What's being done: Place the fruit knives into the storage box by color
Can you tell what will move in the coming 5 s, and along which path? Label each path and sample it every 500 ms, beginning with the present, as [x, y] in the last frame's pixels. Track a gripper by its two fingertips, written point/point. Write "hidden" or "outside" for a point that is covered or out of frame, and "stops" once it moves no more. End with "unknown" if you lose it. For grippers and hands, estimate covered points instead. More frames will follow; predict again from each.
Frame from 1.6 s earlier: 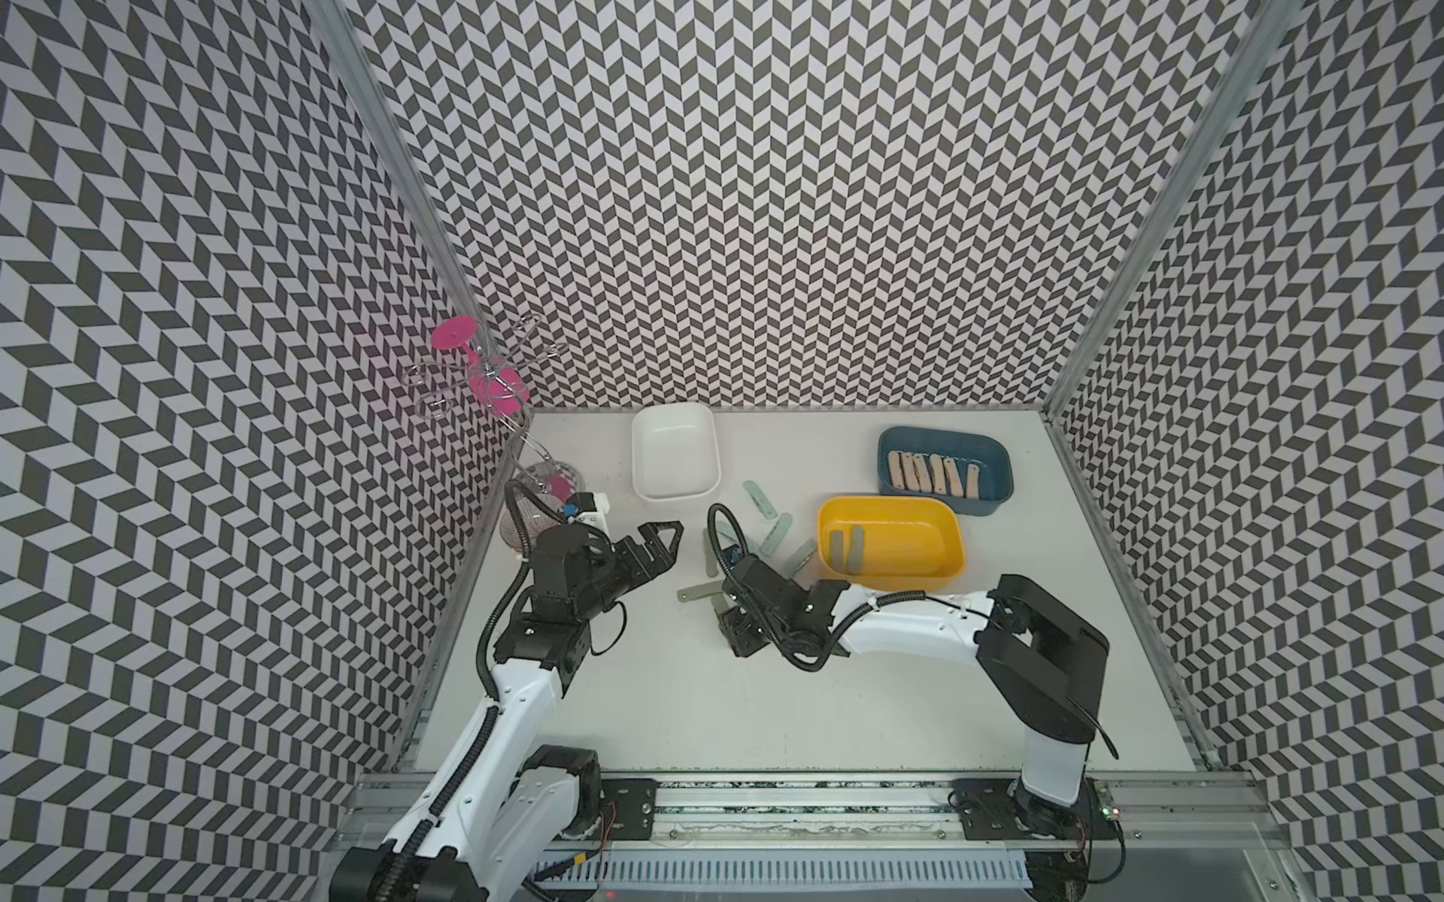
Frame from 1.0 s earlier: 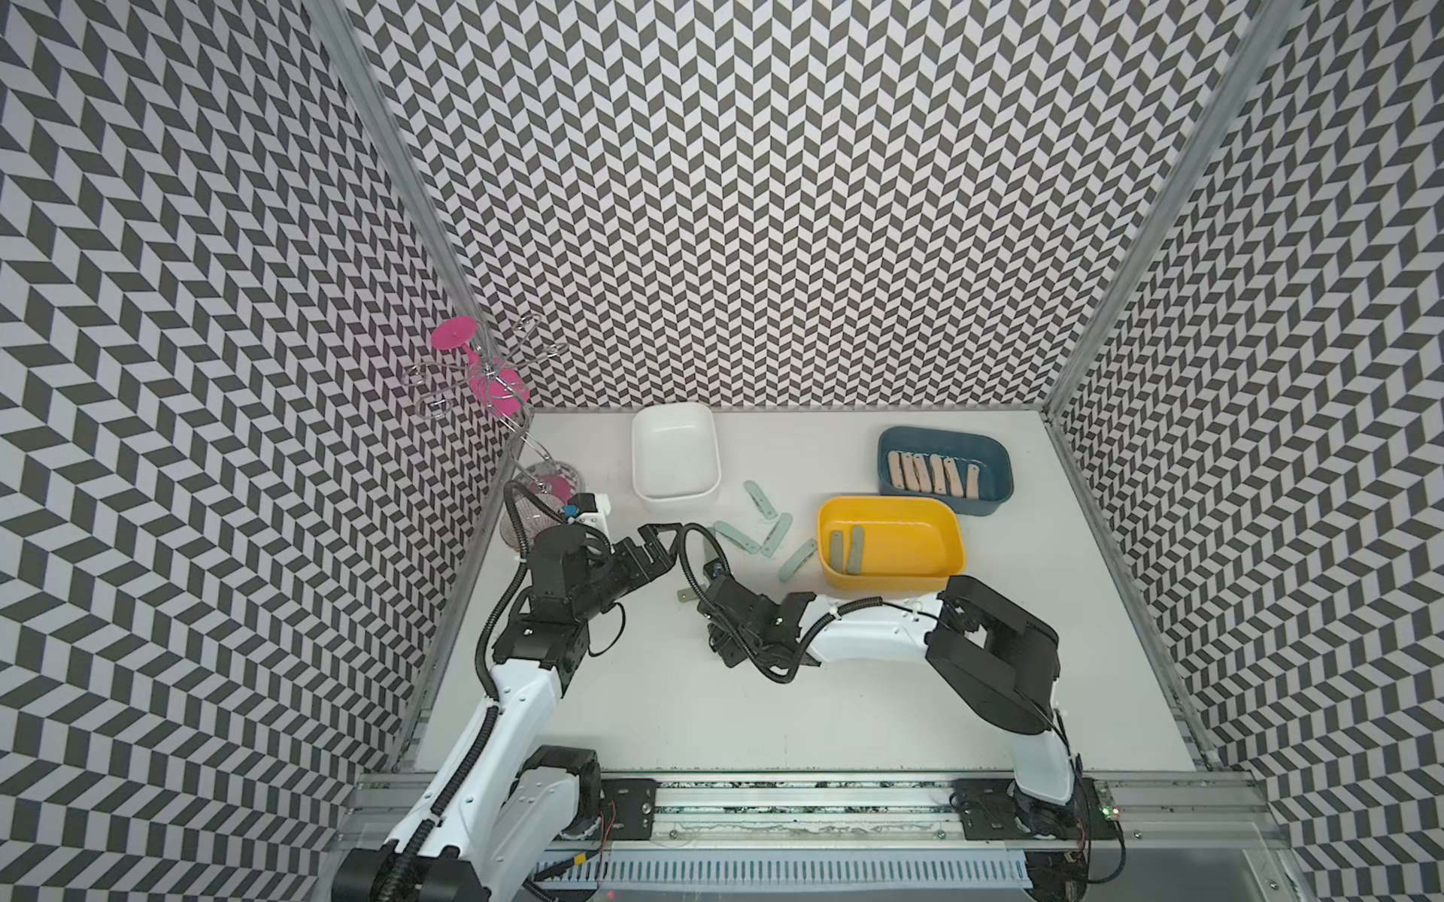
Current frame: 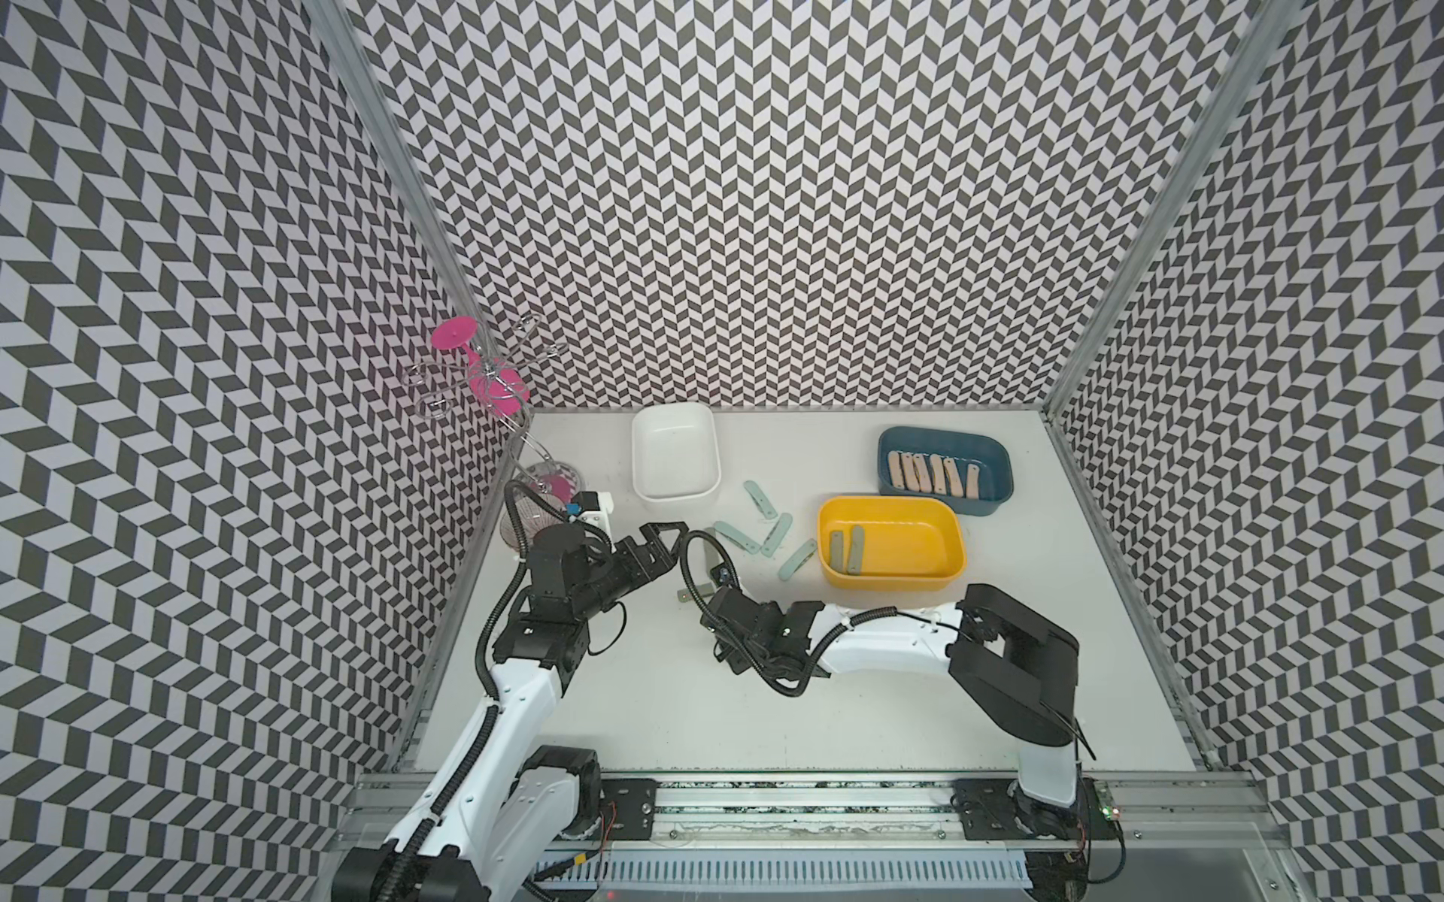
olive green fruit knife: hidden hidden [731, 629] [732, 631] [733, 633] [733, 634] [733, 633] [732, 632] [747, 619] [796, 545] [865, 528]
robot's left gripper: [650, 548]/[686, 527] [654, 539]/[687, 519] [654, 539]/[686, 518] [654, 538]/[687, 517] [654, 537]/[686, 516] [656, 537]/[687, 516] [657, 535]/[688, 514] [659, 536]/[690, 515] [663, 537]/[695, 516] [677, 534]/[709, 514] [741, 524]/[777, 510]
robot's right gripper: [733, 629]/[740, 625] [739, 623]/[757, 612] [735, 639]/[754, 623] [732, 633]/[739, 626] [739, 634]/[744, 630] [736, 644]/[755, 628] [729, 644]/[740, 633] [728, 641]/[735, 635] [738, 634]/[744, 628] [784, 555]/[791, 552] [874, 523]/[881, 523]

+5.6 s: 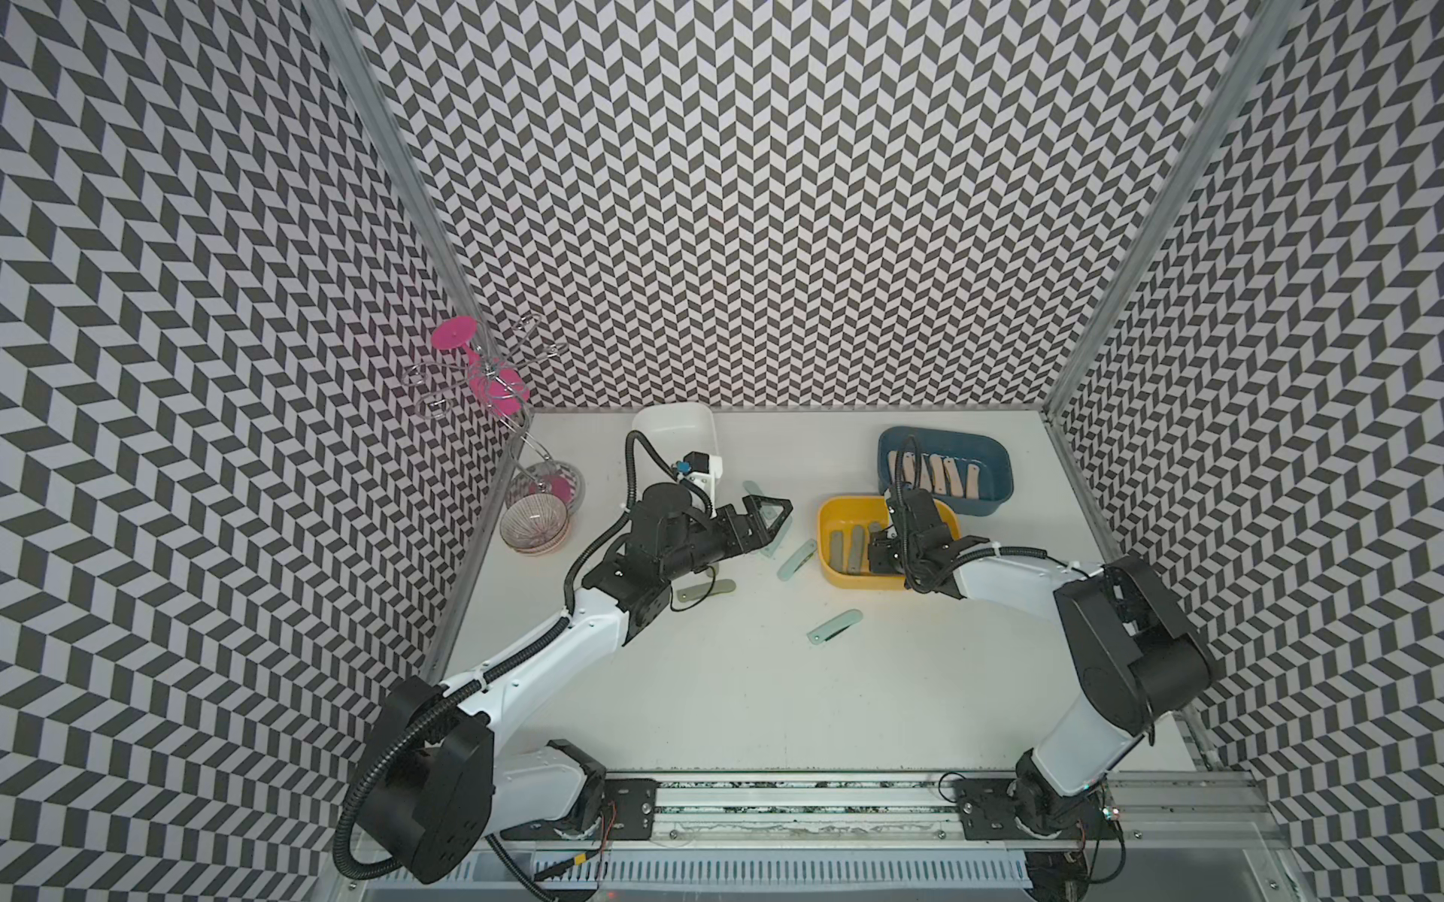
robot's left gripper: [754, 520]/[790, 506] [754, 520]/[790, 506] [752, 519]/[789, 505] [723, 517]/[762, 505] [652, 542]/[691, 520] [634, 548]/[671, 524] stops
robot's right gripper: [874, 546]/[881, 546] [870, 548]/[877, 548] [864, 524]/[890, 524] [843, 486]/[885, 485] [741, 569]/[776, 551] [707, 586]/[739, 564] [695, 602]/[719, 582] [688, 620]/[708, 601] [681, 603]/[700, 587] [676, 600]/[686, 590] [679, 599]/[687, 592]

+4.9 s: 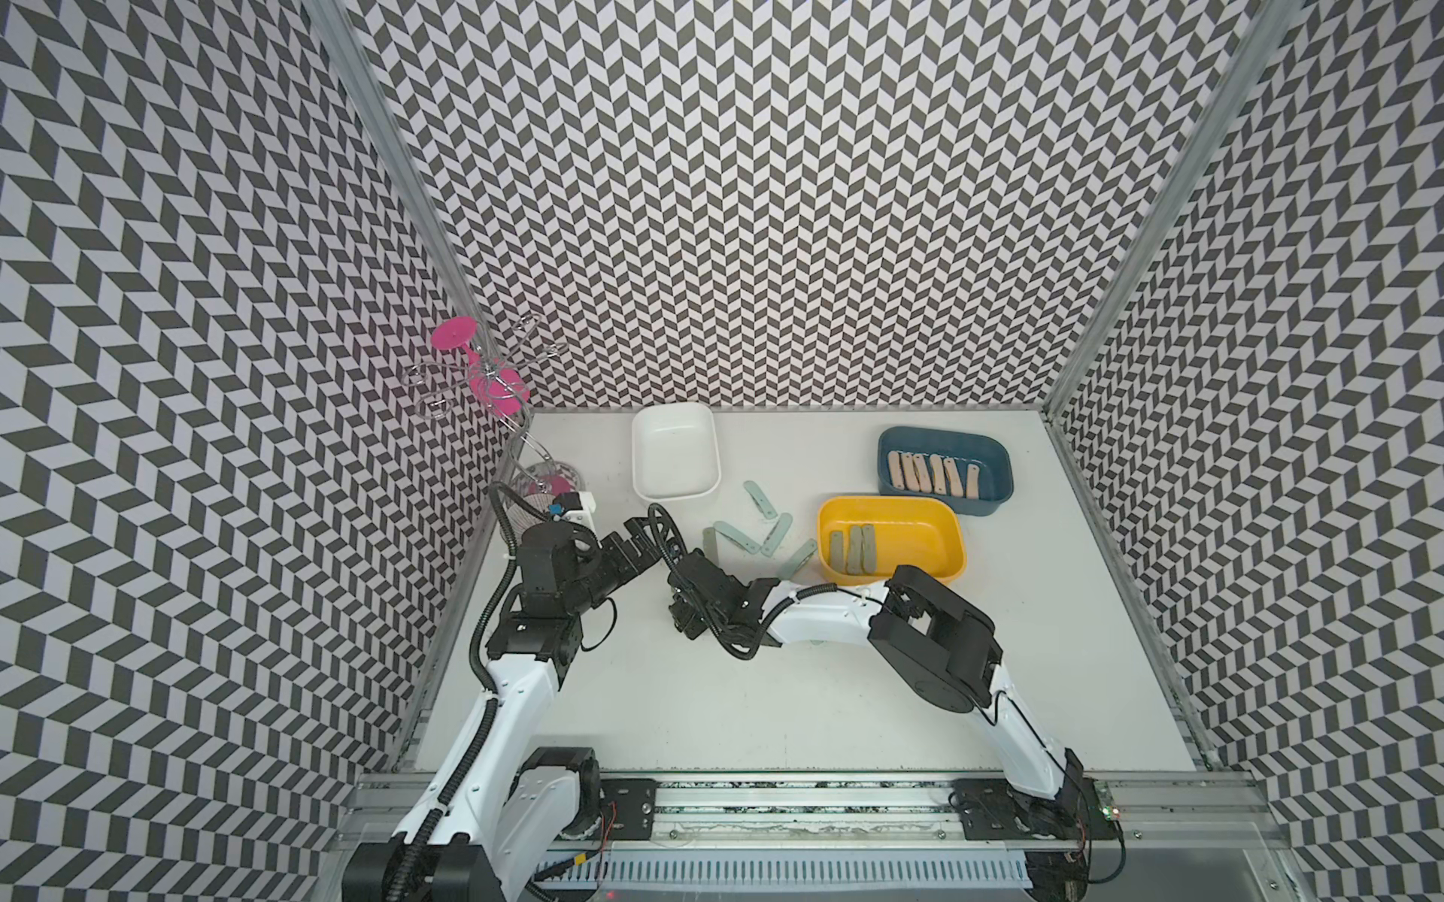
olive green fruit knife: hidden hidden hidden [860, 521] [875, 532] [885, 540] [887, 543] [887, 543] [887, 543] hidden [887, 543]
robot's left gripper: [632, 547]/[667, 521] [632, 546]/[667, 521] [645, 541]/[679, 517] [737, 528]/[774, 515] [762, 526]/[801, 514] [763, 527]/[801, 515] [764, 527]/[802, 516] [759, 523]/[798, 512] [707, 528]/[746, 515] [632, 545]/[671, 523] [619, 545]/[657, 522]
robot's right gripper: [677, 598]/[685, 591] [702, 604]/[710, 597] [745, 555]/[754, 551] [850, 507]/[859, 506] [887, 517]/[896, 517] [883, 522]/[892, 521] [879, 529]/[889, 529] [878, 506]/[897, 507] [854, 475]/[886, 476] [735, 541]/[767, 528] [681, 577]/[713, 561]

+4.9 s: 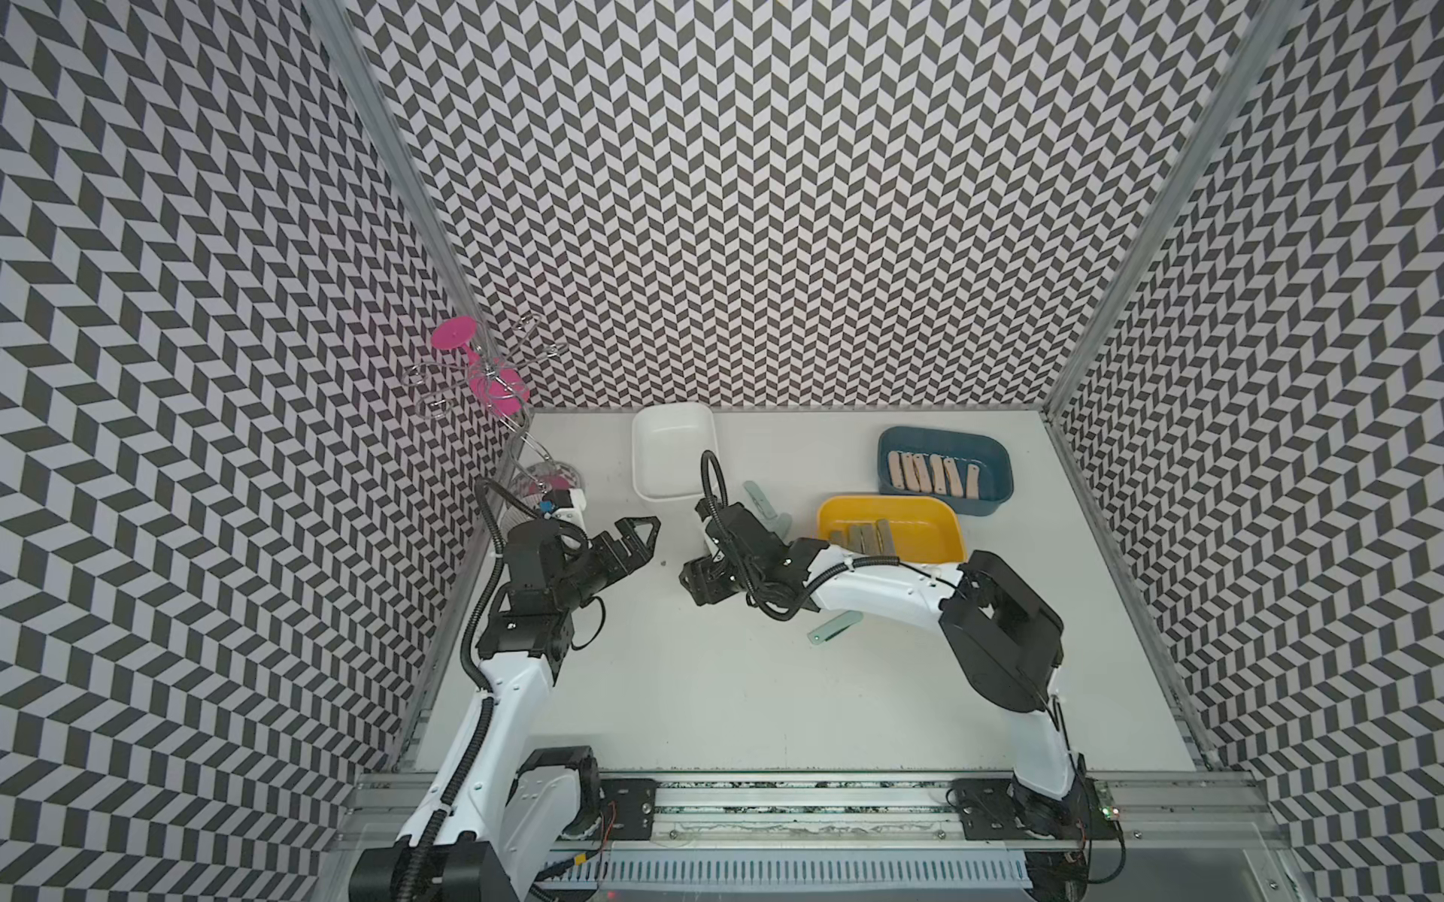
olive green fruit knife: [711, 552] hidden hidden hidden [713, 582] [722, 593] [742, 548] [857, 511] [904, 523] [907, 537] [905, 537]
robot's left gripper: [620, 545]/[657, 521] [624, 547]/[660, 524] [627, 547]/[662, 524] [628, 544]/[661, 521] [628, 544]/[660, 521] [631, 546]/[662, 521] [654, 537]/[686, 515] [719, 512]/[754, 497] [755, 510]/[791, 497] stops
robot's right gripper: [683, 574]/[715, 559] [690, 574]/[721, 560] [695, 554]/[715, 546] [696, 553]/[705, 549] [706, 577]/[714, 573] [720, 600]/[727, 596] [727, 554]/[735, 551] [856, 501]/[864, 501] [903, 518]/[911, 518] [901, 527]/[909, 527] [900, 529]/[908, 529]

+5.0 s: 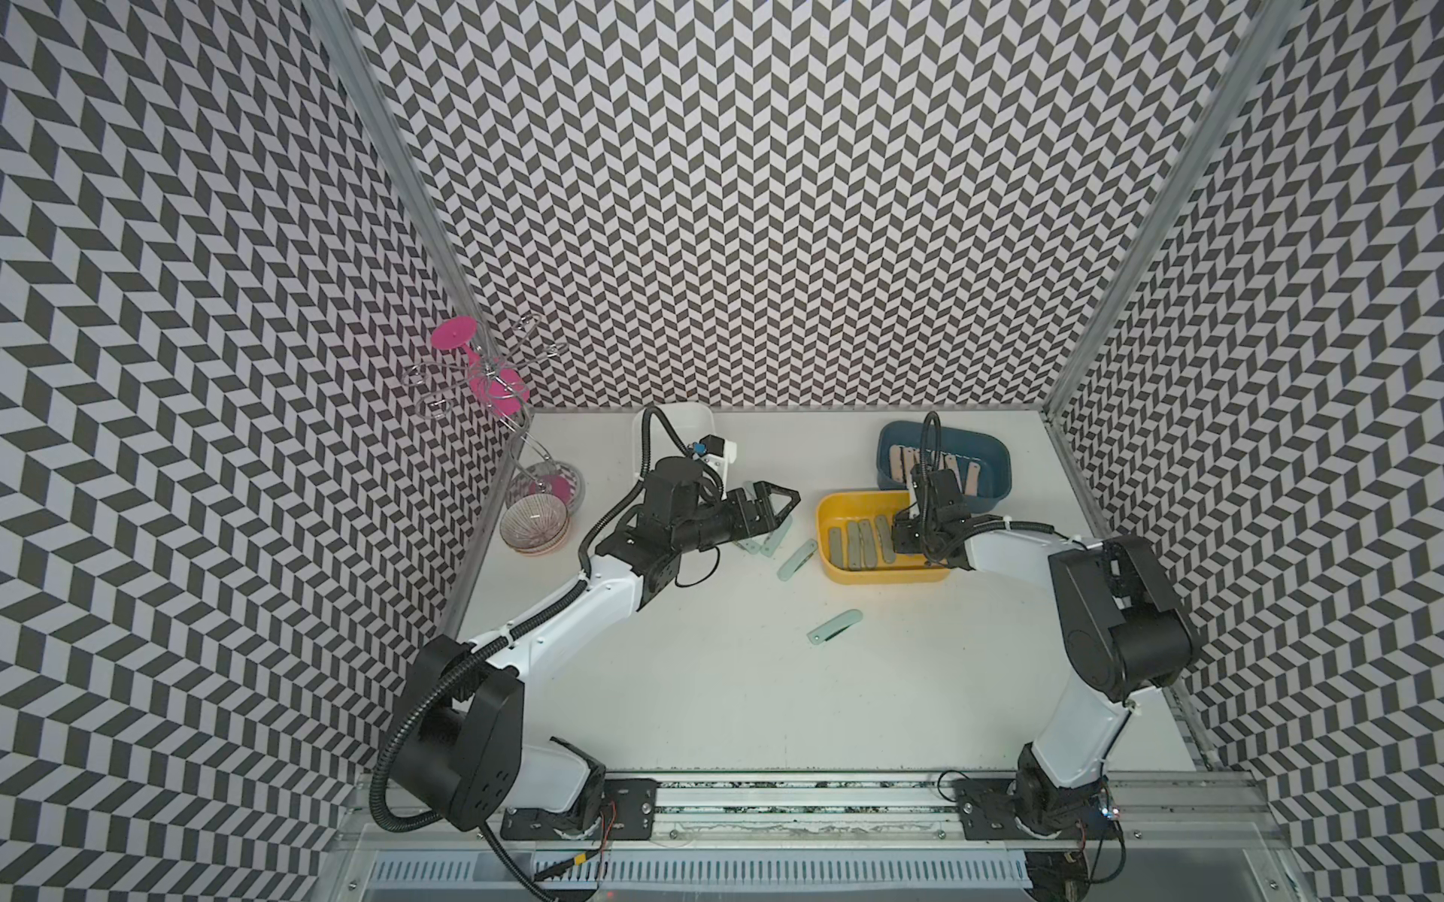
olive green fruit knife: [866, 543] [866, 543] [882, 543] [897, 543] [913, 544] [925, 546] [925, 546] hidden hidden hidden hidden
olive green fruit knife: [884, 539] [884, 539] [900, 541] [915, 542] [932, 543] [945, 543] hidden hidden hidden hidden hidden
olive green fruit knife: [905, 537] [907, 539] [922, 541] [938, 544] [954, 546] [968, 546] hidden hidden hidden hidden hidden
yellow storage box: [889, 537] [889, 537] [905, 538] [921, 540] [938, 542] [950, 543] stops
white storage box: [675, 453] [675, 453] [675, 453] [675, 453] [675, 453] [675, 453] [675, 455] [673, 472] [659, 519] [653, 548] [675, 554]
robot's left gripper: [761, 509]/[798, 498] [765, 510]/[804, 499] [786, 521]/[826, 510] [827, 530]/[869, 523] [873, 529]/[914, 525] [825, 487]/[869, 487] [685, 449]/[729, 437] [685, 494]/[729, 483] [663, 552]/[708, 534] [688, 589]/[729, 567] [729, 566]/[769, 545]
robot's right gripper: [900, 529]/[908, 529] [892, 522]/[921, 521] [895, 475]/[935, 478] [914, 490]/[960, 498] [935, 485]/[982, 497] [918, 488]/[960, 498] [888, 517]/[925, 525] [871, 530]/[908, 536] [852, 542]/[888, 546] stops

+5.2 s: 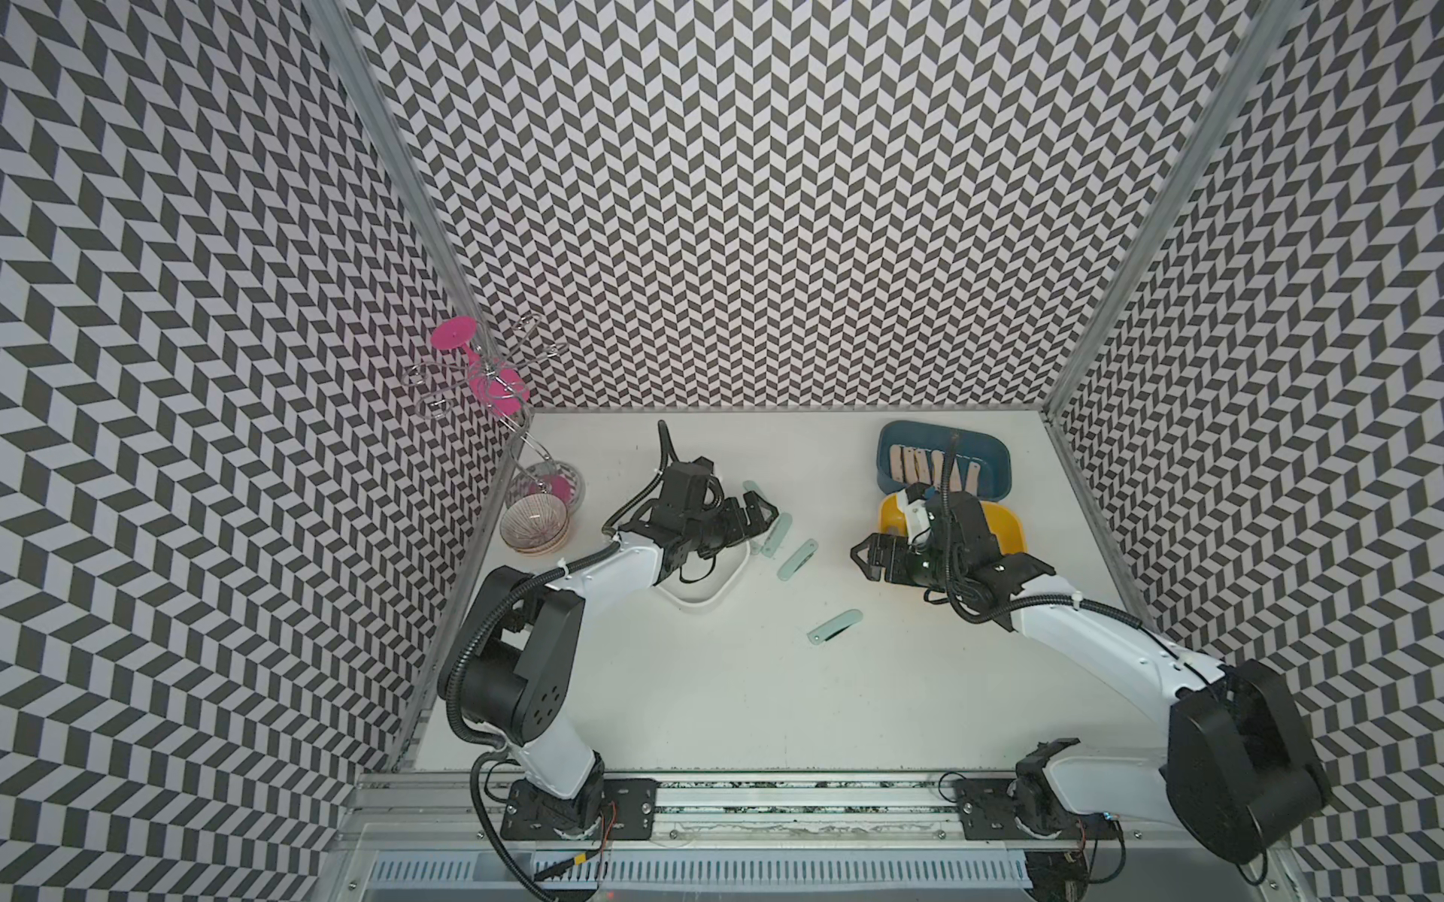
white storage box: [688, 555] [688, 555] [661, 575] [650, 577] stops
robot's left gripper: [735, 532]/[775, 511] [660, 532]/[698, 504] [631, 570]/[668, 537] [630, 591]/[664, 555] [666, 552]/[705, 527] [756, 587]/[806, 596] [831, 588]/[878, 624] [827, 599]/[864, 635] [833, 603]/[858, 628] stops
robot's right gripper: [849, 554]/[887, 557] [850, 556]/[887, 558] [843, 568]/[879, 569] [838, 578]/[874, 578] [838, 578]/[875, 578] [862, 563]/[905, 569] [922, 574]/[965, 594] [930, 580]/[972, 604] [925, 582]/[966, 606] [921, 586]/[961, 610] [916, 591]/[956, 614]

